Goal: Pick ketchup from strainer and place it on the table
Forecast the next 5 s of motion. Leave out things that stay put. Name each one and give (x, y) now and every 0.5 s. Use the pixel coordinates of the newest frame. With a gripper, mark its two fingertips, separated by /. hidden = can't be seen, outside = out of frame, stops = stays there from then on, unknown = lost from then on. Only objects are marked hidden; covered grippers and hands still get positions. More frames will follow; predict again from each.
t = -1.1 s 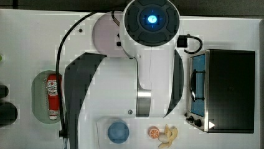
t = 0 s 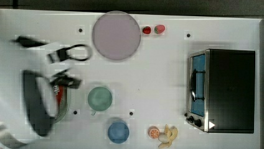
red ketchup bottle: (54, 95) (54, 95) (54, 95) (54, 95) (54, 95) (51, 94) (40, 87) (48, 75) (74, 61) hidden (148, 67)
gripper: (72, 82)/(46, 74) (42, 99)/(18, 98) (46, 94)/(25, 96) (60, 98)/(42, 99) (62, 97)/(46, 97) (60, 96)/(48, 96) (43, 93)/(29, 90) (47, 81)/(31, 78) (105, 62)/(92, 56) (158, 61)/(145, 55) (154, 76)/(141, 70)

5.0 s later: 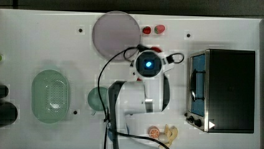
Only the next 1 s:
red ketchup bottle: (148, 67) hidden (134, 79)
gripper: (155, 73)/(142, 68) (145, 86)/(131, 81) (147, 88)/(131, 81)

